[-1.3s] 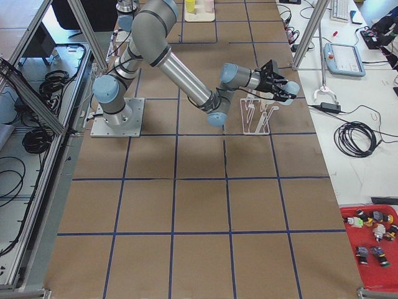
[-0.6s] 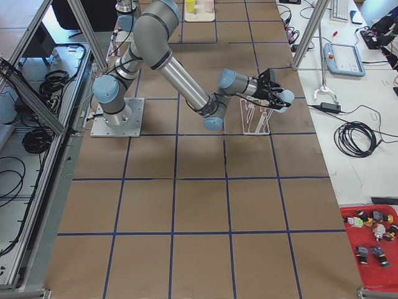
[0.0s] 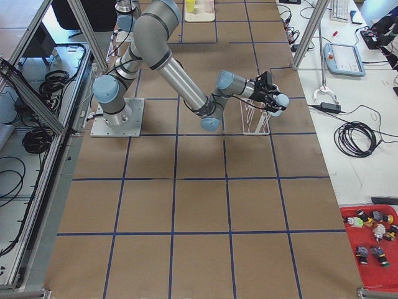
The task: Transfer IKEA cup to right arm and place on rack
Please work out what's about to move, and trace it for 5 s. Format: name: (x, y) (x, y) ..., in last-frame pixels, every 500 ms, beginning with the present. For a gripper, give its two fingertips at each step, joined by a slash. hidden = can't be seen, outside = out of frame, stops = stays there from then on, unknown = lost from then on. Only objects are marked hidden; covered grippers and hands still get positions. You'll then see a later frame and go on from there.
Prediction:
light blue cup: (279, 105) (276, 108) (273, 112) stops
robot's right gripper: (284, 96)/(286, 109) (284, 92)/(286, 107) (284, 79)/(286, 95) (269, 64)/(270, 79) (250, 49)/(251, 63) (229, 39)/(229, 52) (216, 34)/(217, 47) (207, 38)/(206, 51) (206, 39)/(205, 52) stops

